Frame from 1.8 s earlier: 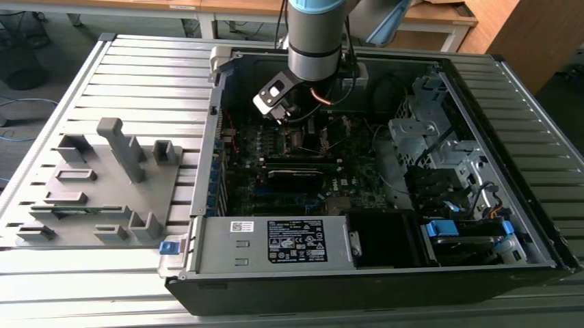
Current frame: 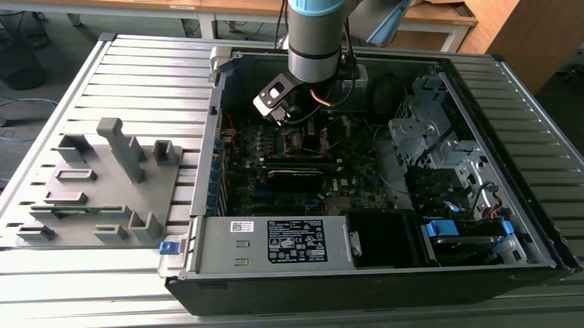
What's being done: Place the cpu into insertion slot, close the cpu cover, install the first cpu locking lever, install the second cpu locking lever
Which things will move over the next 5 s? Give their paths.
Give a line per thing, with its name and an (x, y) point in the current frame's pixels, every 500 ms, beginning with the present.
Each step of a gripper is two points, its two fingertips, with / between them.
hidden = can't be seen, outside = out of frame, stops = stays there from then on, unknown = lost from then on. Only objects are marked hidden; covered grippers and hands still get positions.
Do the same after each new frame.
gripper: (310, 151)/(308, 135) (310, 152)/(308, 133) (310, 152)/(308, 133) (311, 148)/(309, 129) (311, 146)/(309, 127) (311, 146)/(309, 127) (311, 143)/(309, 132) (310, 140)/(310, 135) stops

